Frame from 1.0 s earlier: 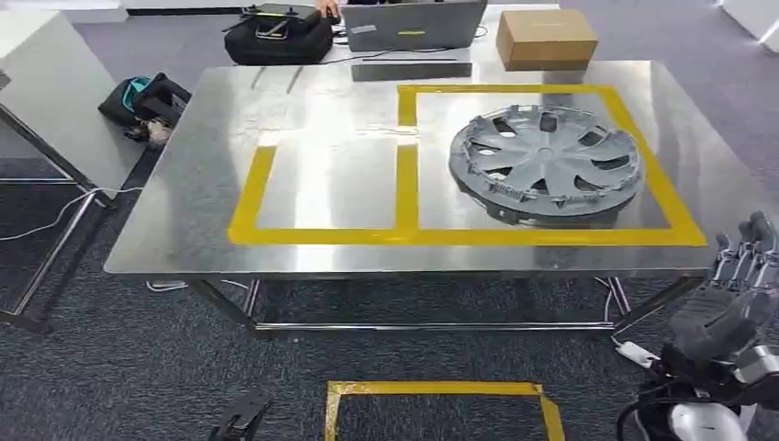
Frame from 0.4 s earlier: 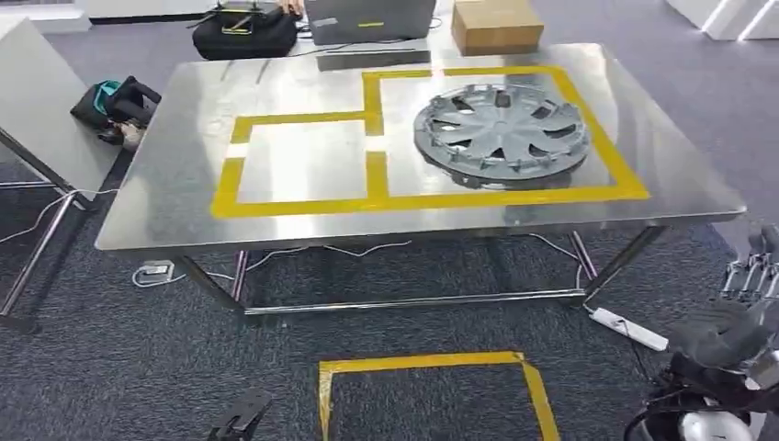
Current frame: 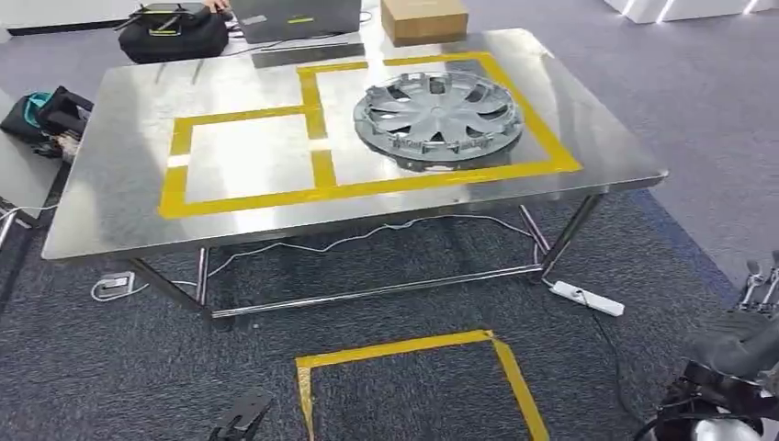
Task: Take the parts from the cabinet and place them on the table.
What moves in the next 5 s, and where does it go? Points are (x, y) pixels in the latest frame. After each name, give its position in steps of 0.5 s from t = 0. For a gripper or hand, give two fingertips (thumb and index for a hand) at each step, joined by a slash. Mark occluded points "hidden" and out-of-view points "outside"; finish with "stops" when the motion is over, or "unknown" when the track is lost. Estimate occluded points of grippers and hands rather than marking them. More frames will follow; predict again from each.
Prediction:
left black gripper: (269, 397)/(256, 394) (267, 397)/(253, 394) (252, 404)/(237, 401) (257, 405)/(242, 401) (261, 407)/(246, 402) (255, 411)/(241, 406) (253, 416)/(240, 412) (259, 420)/(245, 416) (268, 418)/(254, 413) stops
left hand of person in navy shirt: outside outside (738, 202)/(751, 211) (664, 182)/(673, 189) (590, 163)/(596, 167) (530, 153)/(529, 154) (470, 149)/(466, 149) (410, 136)/(409, 139) (354, 107)/(355, 112) (296, 93)/(298, 97) (225, 122)/(225, 125)
right hand of person in navy shirt: outside outside outside outside outside (662, 107)/(658, 113) (605, 98)/(602, 105) (536, 94)/(533, 100) (475, 101)/(473, 107) (416, 103)/(413, 109) (337, 95)/(335, 101)
laptop user's hand: (225, 9)/(215, 11) (158, 11)/(150, 15) (56, 30)/(45, 35) outside outside outside outside outside outside outside outside

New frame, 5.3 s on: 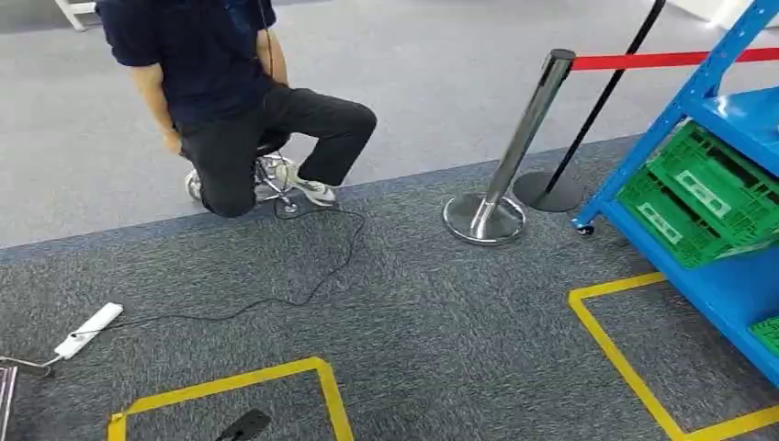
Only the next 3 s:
left hand of person in navy shirt: (178, 152)/(174, 154) (108, 168)/(106, 172) (66, 177)/(66, 183) outside outside outside outside
right hand of person in navy shirt: (281, 89)/(279, 95) (212, 102)/(212, 108) (170, 110)/(172, 116) outside outside outside outside

